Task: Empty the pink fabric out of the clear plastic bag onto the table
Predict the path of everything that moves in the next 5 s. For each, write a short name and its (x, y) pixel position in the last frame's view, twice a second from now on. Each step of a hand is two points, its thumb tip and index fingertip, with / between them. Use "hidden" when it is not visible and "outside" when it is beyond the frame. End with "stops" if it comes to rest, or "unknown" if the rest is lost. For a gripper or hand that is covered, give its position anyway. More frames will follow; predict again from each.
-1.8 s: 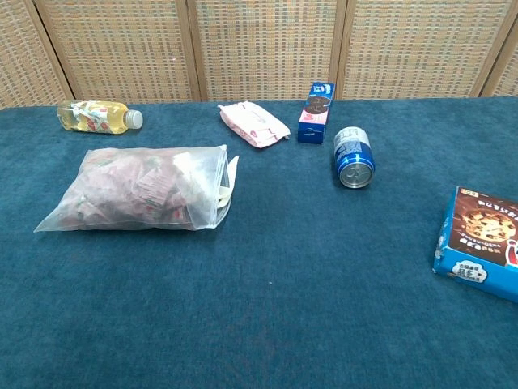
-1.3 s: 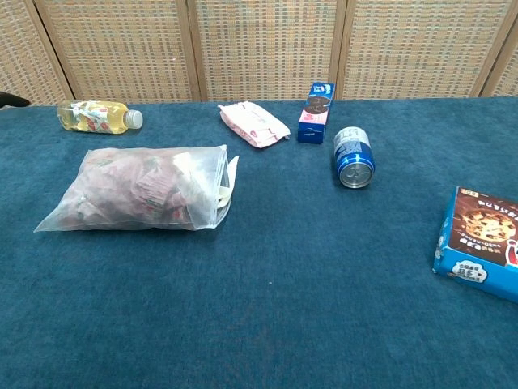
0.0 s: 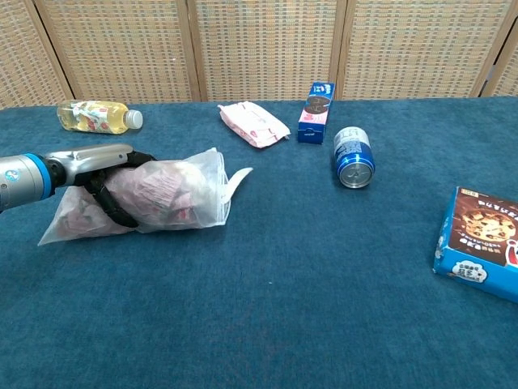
clear plastic bag: (146, 197) (157, 161) (209, 101) (265, 69) (302, 42) (316, 40) (319, 37) (316, 33) (314, 32) (312, 29) (312, 25)
pink floral fabric: (146, 197) (156, 160) (209, 99) (265, 67) (301, 40) (314, 38) (318, 35) (315, 31) (313, 29) (311, 26) (311, 23)
left robot hand: (137, 224)/(166, 168) (155, 185)/(172, 127) (205, 137)/(210, 63) (259, 104)/(261, 29) (295, 72)/(291, 0) (308, 69)/(304, 0) (313, 66)/(307, 0) (312, 64)/(306, 0) (312, 63)/(305, 0) (310, 60)/(303, 0) (309, 56)/(302, 0)

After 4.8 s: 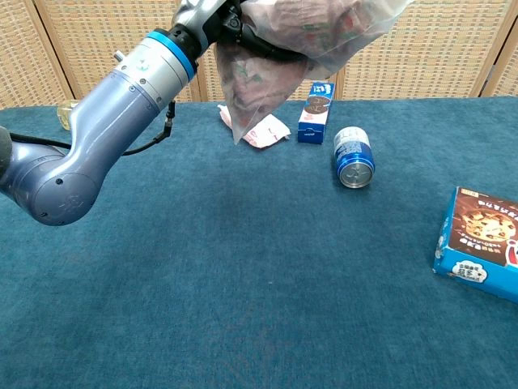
clear plastic bag: (309, 26) (316, 24) (317, 22) (316, 20) (312, 18) (308, 24) (299, 34) (311, 60) (368, 121) (353, 90) (321, 83)
pink floral fabric: (308, 23) (315, 22) (316, 20) (315, 18) (312, 15) (307, 22) (299, 32) (310, 55) (366, 112) (351, 82) (323, 76)
left robot hand: (306, 57)/(299, 0) (314, 55)/(306, 0) (321, 53)/(312, 0) (319, 51)/(311, 0) (316, 48)/(308, 0) (311, 58)/(303, 0) (301, 69)/(295, 0) (259, 77)/(273, 1) (200, 87)/(229, 2) (165, 121)/(202, 48) (163, 159)/(201, 109)

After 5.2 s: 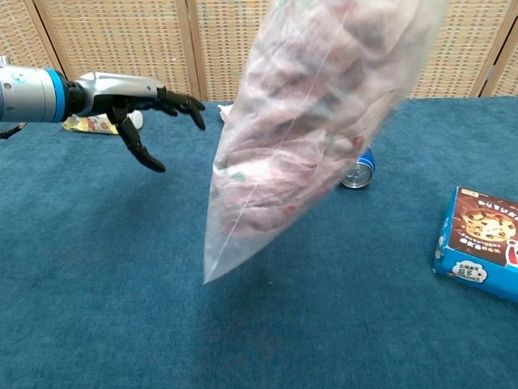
clear plastic bag: (317, 104) (303, 93) (293, 81) (265, 106) (269, 108) (260, 106) stops
pink floral fabric: (321, 96) (305, 85) (294, 73) (268, 98) (271, 100) (263, 98) stops
left robot hand: (165, 170)/(205, 129) (169, 169)/(210, 130) (180, 177)/(223, 139) (203, 177)/(250, 137) (215, 186)/(263, 143) (210, 192)/(258, 156) (208, 188)/(247, 164) (205, 181)/(235, 168) (199, 171)/(221, 164) (201, 167)/(219, 163) (197, 160)/(214, 156)

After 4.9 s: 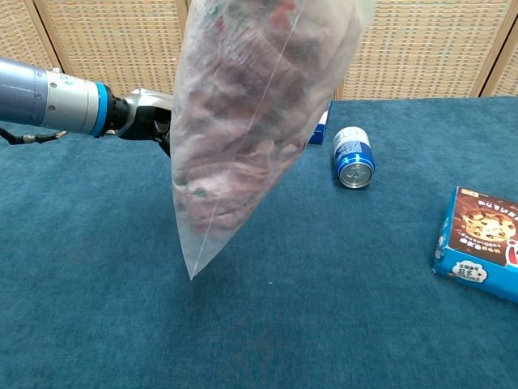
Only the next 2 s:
clear plastic bag: (261, 104) (263, 109) (239, 133) (166, 148) (81, 150)
pink floral fabric: (262, 96) (267, 100) (266, 117) (310, 140) (364, 162)
left robot hand: (202, 165)/(219, 161) (178, 143)/(197, 136) (139, 135)/(166, 123) (74, 138)/(95, 122) (0, 134)/(13, 111)
right robot hand: outside outside (358, 36)/(350, 22) (416, 64)/(414, 48) (478, 62)/(478, 49)

